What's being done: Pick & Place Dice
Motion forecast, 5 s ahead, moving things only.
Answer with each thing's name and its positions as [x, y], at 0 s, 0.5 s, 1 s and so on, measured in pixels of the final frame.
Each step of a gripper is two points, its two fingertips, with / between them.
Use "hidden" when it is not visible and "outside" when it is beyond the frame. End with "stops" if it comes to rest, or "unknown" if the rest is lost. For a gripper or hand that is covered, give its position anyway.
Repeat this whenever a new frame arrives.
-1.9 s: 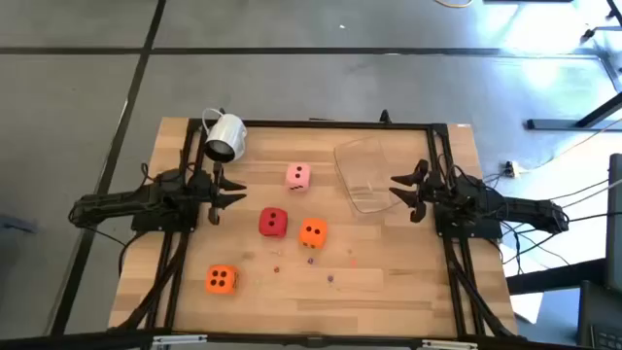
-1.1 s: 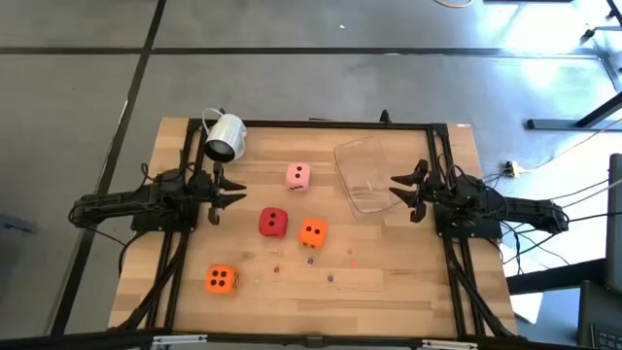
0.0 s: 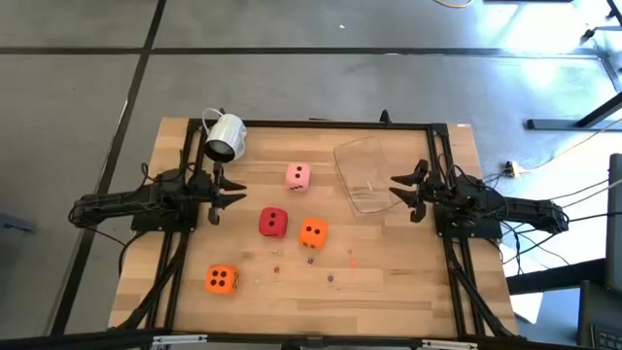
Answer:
large red die: [273, 223] [273, 223] [273, 223] [273, 223] [273, 223] [273, 223] [273, 223] [273, 223] [273, 223] [282, 226] [295, 230]
robot's left gripper: [250, 190]/[249, 195] [250, 190]/[249, 195] [249, 183]/[249, 188] [249, 183]/[249, 188] [266, 176]/[267, 181] [279, 187]/[282, 190] [268, 204]/[277, 205] [256, 209]/[267, 210] [259, 217]/[271, 218] [261, 223]/[273, 226] [279, 230]/[282, 231]
robot's right gripper: [390, 188]/[391, 179] [391, 186]/[392, 177] [395, 182]/[395, 173] [397, 185]/[396, 176] [397, 184]/[396, 176] [397, 192]/[395, 182] [401, 207]/[396, 197] [402, 219]/[396, 209] stops

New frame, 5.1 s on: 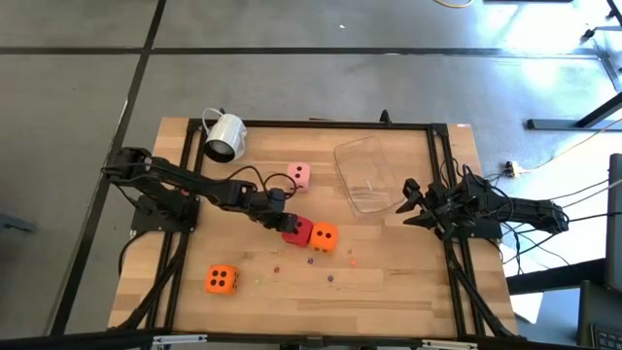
large red die: [297, 231] [293, 227] [309, 202] [333, 172] [358, 162] [366, 163] [361, 168] [361, 166] [360, 172] [360, 177] [360, 177]
robot's left gripper: [279, 230]/[281, 231] [283, 222]/[284, 223] [298, 202]/[298, 202] [322, 171]/[322, 171] [353, 163]/[353, 163] [352, 156]/[352, 156] [348, 156]/[351, 160] [348, 155]/[353, 162] [348, 169]/[350, 176] [324, 194]/[324, 202] [307, 212]/[307, 220]
robot's right gripper: [403, 222]/[396, 212] [403, 222]/[396, 212] [411, 213]/[404, 203] [418, 206]/[411, 195] [421, 206]/[413, 195] [422, 208]/[413, 197] [422, 208]/[413, 197] [419, 209]/[411, 198] [417, 207]/[409, 197] [419, 198]/[411, 187] [376, 227]/[370, 217]

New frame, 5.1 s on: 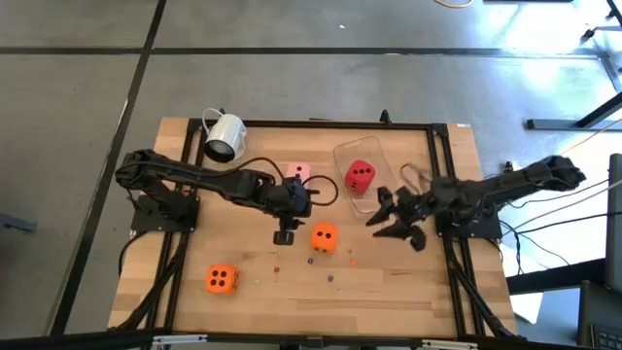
robot's left gripper: [305, 215]/[304, 223] [301, 220]/[301, 228] [302, 214]/[302, 222] [306, 214]/[308, 219] [308, 218]/[313, 221] [305, 223]/[311, 225] [306, 225]/[312, 227] [306, 224]/[313, 226] [308, 229]/[315, 230] [314, 239]/[319, 241] [314, 234]/[320, 238]
robot's right gripper: [371, 237]/[365, 227] [356, 247]/[356, 238] [348, 250]/[350, 241] [349, 250]/[350, 247] [349, 248]/[349, 248] [334, 257]/[334, 257] [340, 248]/[340, 248] [338, 240]/[338, 240] stops

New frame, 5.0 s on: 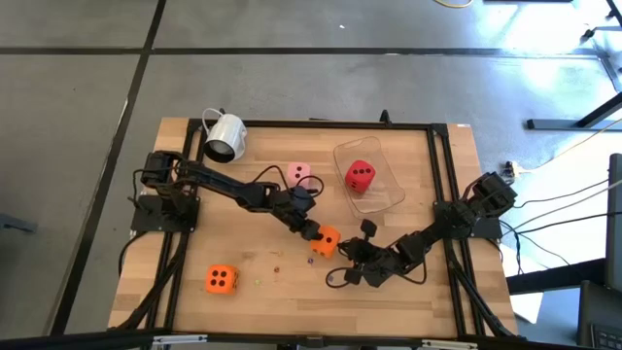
large orange die: [326, 241] [326, 241] [331, 241] [340, 223] [357, 186] [370, 186] [372, 181] [375, 183] stops
robot's left gripper: [314, 234]/[320, 238] [316, 234]/[318, 235] [318, 236]/[319, 237] [326, 217]/[327, 218] [346, 183]/[346, 184] [358, 184]/[359, 185] [359, 183]/[359, 185] [360, 183]/[361, 187] [357, 187]/[359, 193] [351, 187]/[353, 193] [322, 193]/[323, 201]
robot's right gripper: [336, 242]/[336, 242] [336, 243]/[336, 243] [340, 244]/[340, 244] [369, 243]/[369, 243] [376, 241]/[376, 241] [376, 243]/[376, 243] [376, 243]/[376, 243] [375, 245]/[375, 245] [375, 245]/[375, 245] [375, 245]/[375, 244] [367, 247]/[367, 246]

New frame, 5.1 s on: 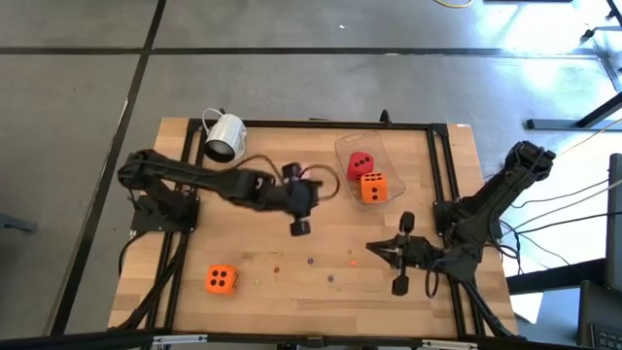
large pink die: [297, 177] [297, 177] [297, 177] [297, 177] [297, 177] [297, 177] [297, 177] [297, 177] [297, 178] [295, 183] [289, 192]
robot's left gripper: [315, 194]/[316, 202] [289, 207]/[291, 215] [278, 189]/[281, 197] [288, 154]/[290, 161] [291, 125]/[293, 130] [297, 144]/[298, 147] [297, 150]/[299, 155] [300, 150]/[302, 157] [304, 159]/[305, 166] [304, 168]/[306, 174] [289, 181]/[291, 185]
robot's right gripper: [366, 246]/[366, 244] [363, 247]/[365, 236] [354, 236]/[356, 227] [336, 222]/[338, 213] [322, 215]/[324, 207] [304, 222]/[307, 213] [302, 219]/[306, 207] [316, 218]/[320, 202] [317, 221]/[321, 206] stops

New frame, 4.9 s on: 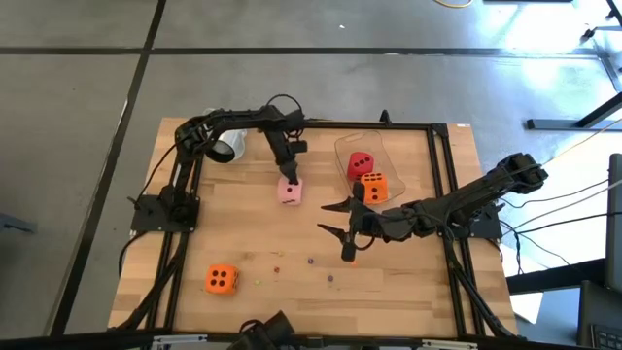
large pink die: [290, 192] [286, 195] [288, 196] [285, 199] [308, 178] [331, 157] [355, 136] [357, 145] stops
robot's left gripper: [292, 179]/[294, 183] [289, 186]/[290, 191] [290, 190]/[290, 191] [291, 188]/[291, 189] [329, 150]/[328, 153] [343, 121]/[343, 124] [350, 129]/[351, 132] [354, 138]/[355, 141] [356, 135]/[357, 139] [357, 138]/[358, 143] [354, 139]/[356, 149]
robot's right gripper: [318, 224]/[321, 208] [318, 224]/[321, 208] [318, 224]/[321, 208] [345, 204]/[353, 191] [351, 208]/[358, 196] [355, 216]/[362, 203] [366, 214]/[374, 202] stops

